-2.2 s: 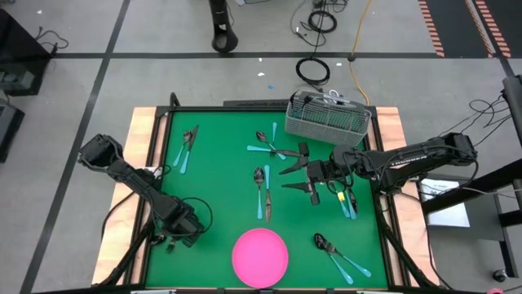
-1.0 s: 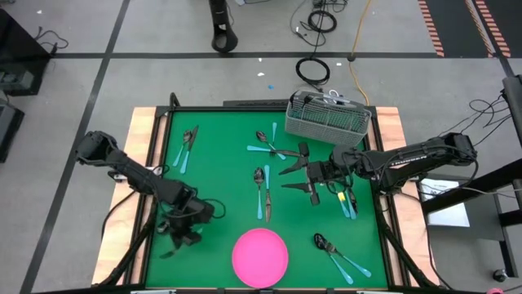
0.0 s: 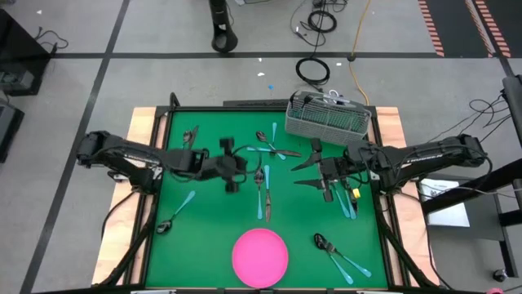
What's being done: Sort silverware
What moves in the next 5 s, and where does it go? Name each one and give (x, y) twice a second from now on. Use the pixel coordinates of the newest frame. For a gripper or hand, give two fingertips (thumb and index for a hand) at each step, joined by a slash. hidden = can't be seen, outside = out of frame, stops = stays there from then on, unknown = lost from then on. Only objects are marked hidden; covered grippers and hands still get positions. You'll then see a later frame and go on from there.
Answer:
fork with turquoise handle: (243, 168) (257, 133) (271, 103) (282, 96) (290, 96) (294, 101) stops
human hand: outside outside outside (259, 292)/(270, 288) (266, 291)/(276, 283) (270, 291)/(280, 282) (258, 283)/(271, 283) outside outside outside outside
robot's left gripper: (249, 158)/(249, 158) (255, 110)/(255, 110) (278, 95)/(278, 95) (292, 89)/(292, 89) (296, 87)/(296, 87) (297, 90)/(295, 89) (296, 83)/(293, 82) (282, 89)/(281, 93) (267, 140)/(266, 145) (264, 184)/(263, 189) (261, 192)/(261, 197)
robot's right gripper: (294, 182)/(292, 171) (303, 182)/(300, 171) (305, 184)/(303, 174) (304, 178)/(303, 168) (305, 173)/(304, 163) (306, 171)/(305, 161) (306, 169)/(306, 159) (316, 164)/(316, 153) (316, 164)/(316, 155) (318, 192)/(315, 183) (320, 209)/(318, 201)

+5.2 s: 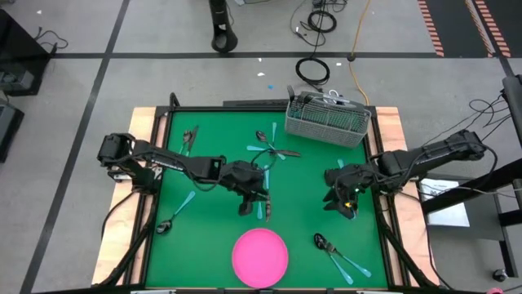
fork with turquoise handle: (347, 195) (347, 195) (347, 195) (347, 195) (347, 195) (347, 192) (331, 175) (318, 171) (307, 171) (300, 171) (298, 167)
spoon with turquoise handle: (338, 194) (338, 194) (338, 194) (338, 194) (338, 194) (328, 198) stops
robot's left gripper: (269, 194)/(268, 199) (280, 177)/(280, 182) (280, 177)/(280, 182) (280, 177)/(280, 183) (280, 178)/(279, 183) (280, 178)/(279, 183) (286, 175)/(285, 180) (292, 167)/(293, 171) (294, 165)/(295, 170) stops
robot's right gripper: (325, 209)/(324, 202) (345, 186)/(350, 180) (343, 184)/(349, 180) (343, 192)/(348, 187) (344, 193)/(348, 190) (343, 187)/(343, 187) (323, 171)/(323, 171) (305, 165)/(305, 165) (297, 170)/(297, 170) (292, 168)/(292, 168) (291, 168)/(291, 168)

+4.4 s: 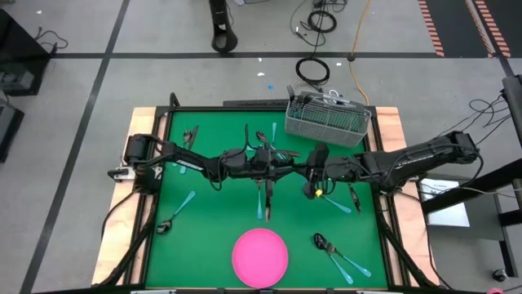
fork with turquoise handle: (300, 171) (299, 171) (294, 155) (289, 139) (285, 105) (286, 95) (294, 98) (294, 102) stops
human hand: outside outside outside outside outside outside (272, 292)/(281, 285) (271, 292)/(279, 288) (265, 292)/(271, 286) (251, 292)/(257, 287) (253, 292)/(259, 287)
robot's left gripper: (295, 165)/(296, 170) (295, 166)/(295, 168) (295, 167)/(295, 167) (292, 154)/(292, 154) (290, 106)/(290, 106) (290, 88)/(290, 88) (298, 94)/(298, 94) (298, 100)/(299, 102) (291, 96)/(293, 100) (279, 95)/(281, 98) (284, 92)/(287, 96)
robot's right gripper: (292, 167)/(292, 167) (291, 168)/(291, 168) (291, 169)/(292, 167) (305, 170)/(306, 166) (309, 177)/(310, 173) (311, 174)/(312, 170) stops

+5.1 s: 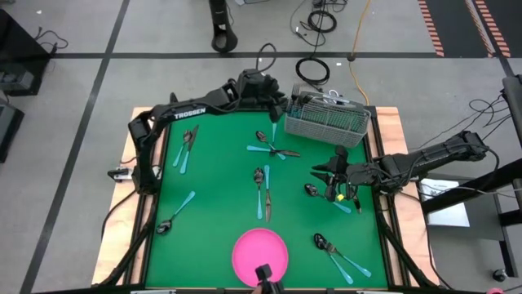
fork with turquoise handle: (348, 260) (348, 260) (348, 260) (348, 260) (348, 260) (348, 260) (348, 260) (348, 260) (348, 254) (340, 231) (328, 212)
robot's left gripper: (285, 95)/(287, 98) (281, 92)/(284, 96) (270, 114)/(271, 119) (264, 148)/(264, 154) (264, 158)/(264, 164) (264, 159)/(264, 164) (264, 158)/(264, 164) (264, 158)/(264, 164) (264, 158)/(264, 164) (264, 158)/(264, 163) (272, 168)/(273, 173)
robot's right gripper: (311, 173)/(312, 169) (310, 174)/(312, 170) (309, 173)/(310, 169) (311, 194)/(311, 190) (318, 217)/(319, 213) (334, 245)/(337, 240) (343, 254)/(346, 247) (343, 261)/(347, 255) (348, 254)/(348, 254) (336, 230)/(336, 230) (310, 199)/(310, 199)

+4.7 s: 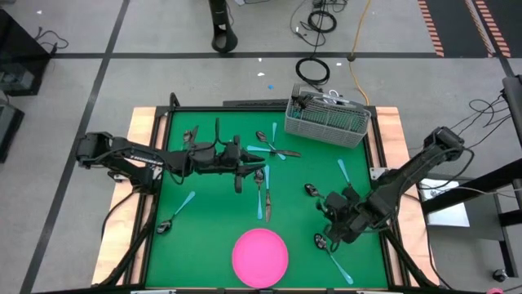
fork with turquoise handle: (335, 219) (322, 207) (310, 196) (297, 185) (295, 183) (294, 181) (293, 180) (291, 178) (291, 177) (291, 156) (293, 123)
robot's left gripper: (265, 160)/(266, 165) (280, 174)/(280, 179) (287, 179)/(286, 187) (288, 175)/(286, 188) (288, 172)/(287, 186) (288, 171)/(287, 184) (288, 171)/(287, 183) (288, 175)/(288, 180) (288, 176)/(288, 177) (288, 162)/(288, 163) (295, 114)/(295, 115)
robot's right gripper: (325, 214)/(325, 214) (301, 192)/(301, 192) (291, 187)/(291, 187) (286, 184)/(286, 184) (287, 180)/(287, 180) (285, 180)/(285, 180) (284, 180)/(284, 180) (283, 179)/(283, 179) (283, 181)/(283, 178) (300, 179)/(302, 169) (315, 181)/(318, 172)

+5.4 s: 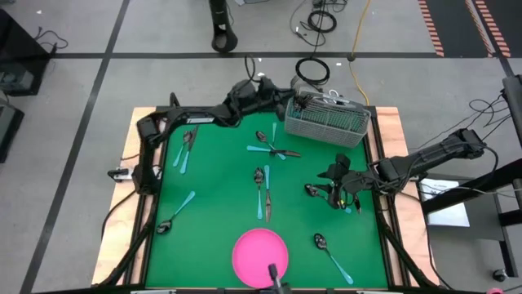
fork with turquoise handle: (294, 96) (295, 99) (296, 101) (298, 103) (299, 106) stops
robot's left gripper: (296, 91)/(296, 91) (298, 94)/(298, 94) (296, 93)/(297, 94) (293, 93)/(297, 97) (288, 92)/(291, 97) (279, 94)/(282, 99) (264, 134)/(265, 141) (265, 137)/(265, 145) (268, 140)/(268, 145) (268, 147)/(267, 152) (267, 146)/(266, 152)
robot's right gripper: (315, 186)/(318, 178) (314, 190)/(315, 181) (310, 185)/(311, 176) (309, 180)/(311, 171) (311, 180)/(313, 171) stops

